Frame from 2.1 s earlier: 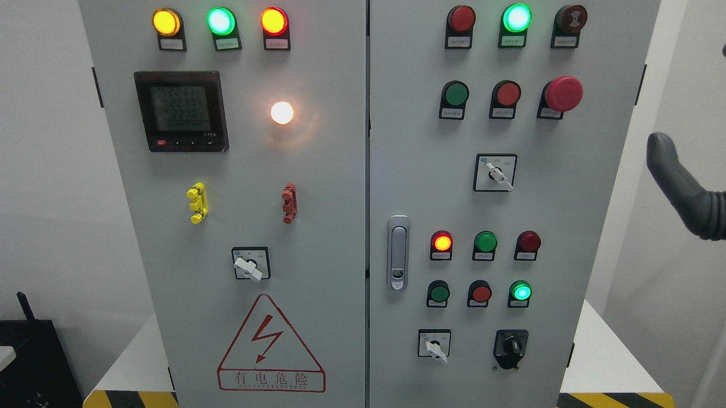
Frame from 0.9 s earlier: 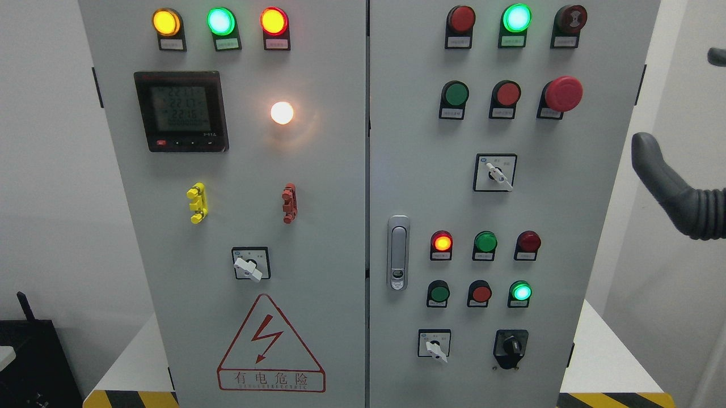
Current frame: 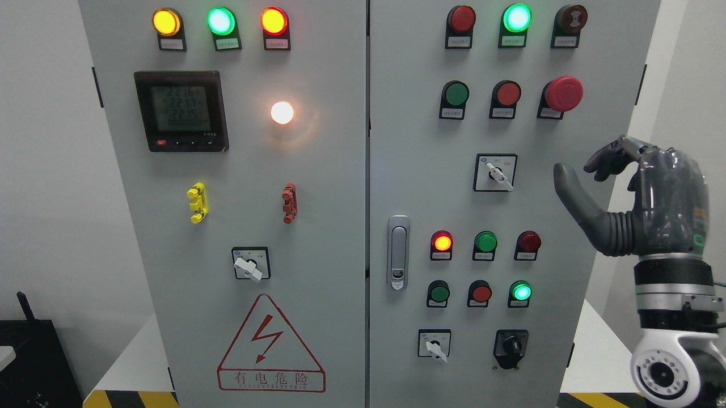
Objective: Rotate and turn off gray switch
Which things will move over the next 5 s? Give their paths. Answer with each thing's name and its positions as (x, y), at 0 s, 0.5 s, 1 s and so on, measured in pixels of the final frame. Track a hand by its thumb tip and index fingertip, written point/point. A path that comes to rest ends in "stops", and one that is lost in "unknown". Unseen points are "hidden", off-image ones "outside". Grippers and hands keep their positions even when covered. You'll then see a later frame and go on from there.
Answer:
gray five-fingered robot hand: (561, 165)/(586, 169) (518, 180)/(549, 181) (501, 180)/(533, 180) (483, 179)/(517, 178) (478, 178)/(510, 178) (479, 177)/(509, 178) (480, 175)/(507, 177) stops

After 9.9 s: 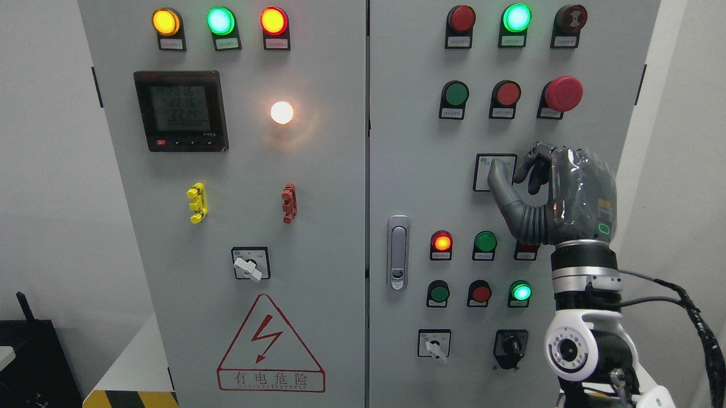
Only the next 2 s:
gray five-fingered robot hand: (496, 161)/(516, 179) (498, 168)/(514, 170) (498, 211)/(525, 163) (501, 247)/(550, 162) (505, 254)/(558, 165)

